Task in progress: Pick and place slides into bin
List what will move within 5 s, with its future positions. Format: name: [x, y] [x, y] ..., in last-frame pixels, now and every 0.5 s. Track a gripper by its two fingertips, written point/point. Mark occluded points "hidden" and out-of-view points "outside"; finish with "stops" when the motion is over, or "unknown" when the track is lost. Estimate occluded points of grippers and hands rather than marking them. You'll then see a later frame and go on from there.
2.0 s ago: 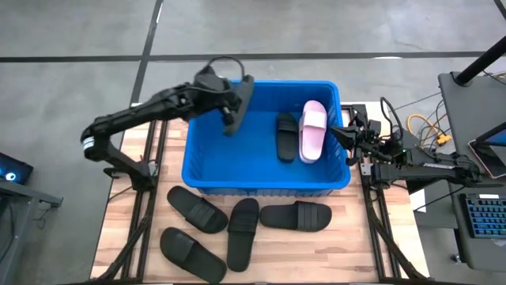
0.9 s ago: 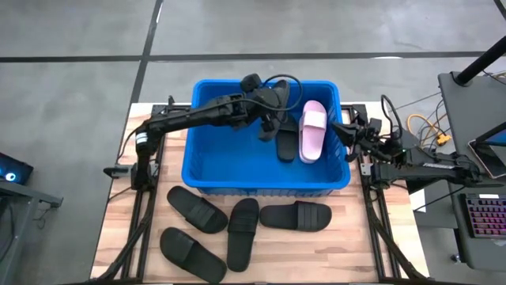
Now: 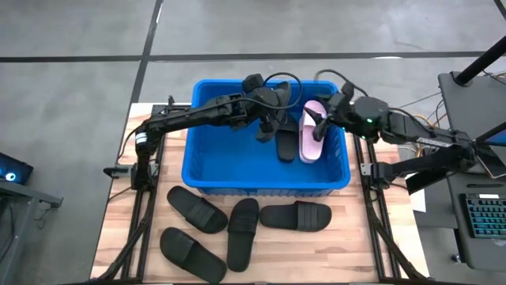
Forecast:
black slide sandal: [274, 111] [270, 104] [276, 93] [277, 88] [281, 90] [284, 93] [285, 94] [286, 95] [287, 96] stops
robot's left gripper: [270, 97]/[270, 97] [264, 89]/[264, 89] [270, 80]/[270, 80] [271, 76]/[271, 76] [273, 76]/[273, 76] [280, 83]/[280, 83] [281, 83]/[281, 83] [271, 78]/[274, 87] [251, 70]/[256, 84] [262, 87]/[264, 101] [264, 82]/[270, 94]
robot's right gripper: [304, 106]/[311, 96] [297, 102]/[303, 96] [286, 96]/[290, 95] [285, 99]/[289, 99] [282, 96]/[288, 97] [281, 97]/[287, 97] [284, 97]/[285, 96] [287, 99]/[289, 98] [288, 94]/[288, 94] [290, 101]/[289, 102] [290, 101]/[289, 101]

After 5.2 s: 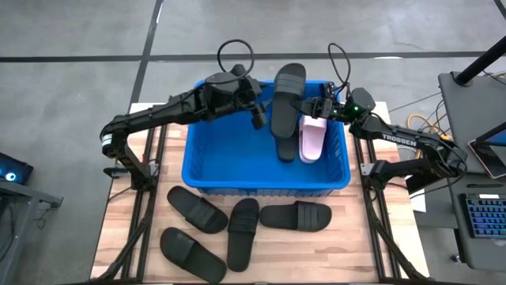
black slide sandal: [288, 101] [288, 100] [288, 98] [287, 99] [259, 93] [270, 88] [280, 84] [289, 78] [294, 75] [296, 76] [300, 77]
robot's left gripper: [267, 85]/[273, 97] [272, 85]/[278, 96] [273, 83]/[276, 88] [273, 84]/[273, 84] [254, 76]/[254, 76] [254, 70]/[254, 70] [269, 66]/[269, 66] [277, 62]/[277, 62] [280, 58]/[280, 58] [283, 62]/[283, 62] [285, 64]/[285, 64]
robot's right gripper: [290, 101]/[289, 101] [290, 102]/[289, 102] [290, 101]/[289, 101] [291, 103]/[288, 103] [292, 106]/[290, 104] [303, 104]/[308, 96] [300, 91]/[309, 80] [299, 91]/[308, 78] [299, 85]/[309, 73] [298, 82]/[309, 70] [303, 79]/[313, 67]

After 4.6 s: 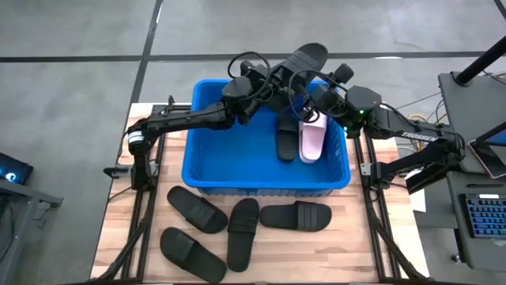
black slide sandal: [296, 77] [301, 77] [305, 77] [308, 77] [312, 77] [317, 81] [312, 92] [308, 103] [293, 125] [289, 131] [289, 132]
robot's left gripper: [283, 62]/[283, 62] [286, 65]/[286, 65] [288, 66]/[288, 66] [295, 75]/[295, 75] [297, 78]/[297, 78] [293, 74]/[299, 84] [267, 60]/[278, 75] [225, 48]/[240, 61] [196, 51]/[211, 65] [174, 49]/[191, 63] [171, 51]/[187, 65]
robot's right gripper: [298, 82]/[309, 70] [304, 79]/[314, 67] [312, 75]/[322, 63] [320, 68]/[329, 59] [323, 64]/[326, 61] [328, 62]/[328, 62] [330, 68]/[330, 68] [319, 88]/[319, 88] [306, 110]/[306, 110] [300, 117]/[300, 117] [297, 115]/[297, 115]

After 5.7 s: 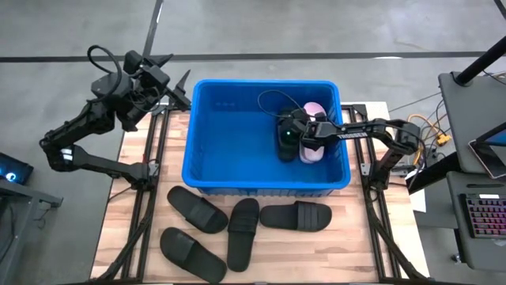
robot's left gripper: [173, 56]/[189, 70] [173, 55]/[188, 69] [173, 55]/[188, 69] [173, 55]/[188, 69] [173, 55]/[188, 69] [174, 62]/[188, 76] [194, 80]/[203, 96] [238, 107]/[242, 122] [237, 117]/[240, 133] [211, 120]/[212, 137] [200, 118]/[200, 136]
robot's right gripper: [296, 117]/[297, 117] [289, 122]/[297, 119] [288, 126]/[299, 120] [288, 129]/[299, 123] [287, 137]/[298, 131] [282, 133]/[292, 127] [280, 133]/[289, 126] [286, 134]/[293, 126] [301, 138]/[310, 134] [296, 174]/[306, 173] [274, 206]/[286, 205]

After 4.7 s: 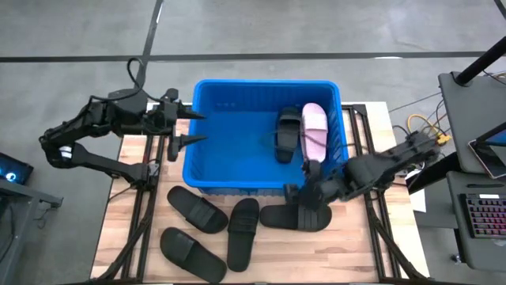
black slide sandal: [296, 216] [296, 216] [296, 216] [296, 216] [296, 216] [296, 216] [296, 216] [296, 216] [298, 217] [299, 221] [289, 230]
robot's right gripper: [286, 194]/[297, 193] [271, 215]/[283, 213] [276, 227]/[289, 224] [281, 236]/[290, 230] [278, 229]/[284, 222] [306, 215]/[314, 211] [301, 218]/[312, 218] [293, 217]/[306, 217] [305, 213]/[317, 213] [313, 217]/[317, 216] [306, 223]/[306, 223]

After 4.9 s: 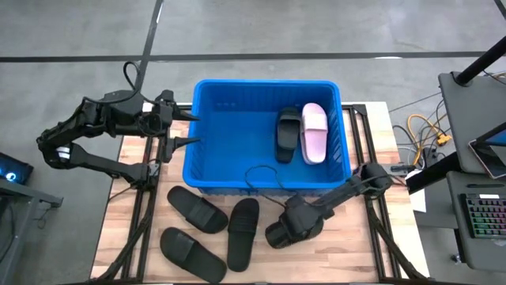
black slide sandal: [294, 230] [276, 232] [268, 196] [262, 149] [263, 126] [262, 129] [261, 130] [260, 130] [260, 133] [262, 137] [264, 136]
robot's left gripper: [198, 121]/[199, 139] [195, 119]/[195, 137] [190, 118]/[190, 136] [185, 114]/[186, 133] [182, 108]/[182, 127] [183, 97]/[186, 115] [195, 96]/[200, 114] [190, 89]/[196, 107] stops
robot's right gripper: [310, 221]/[310, 221] [288, 223]/[288, 223] [263, 166]/[263, 166] [261, 126]/[261, 126] [268, 105]/[268, 105] [262, 110]/[262, 110] [265, 113]/[265, 113] [260, 111]/[260, 111] [261, 118]/[261, 118] stops

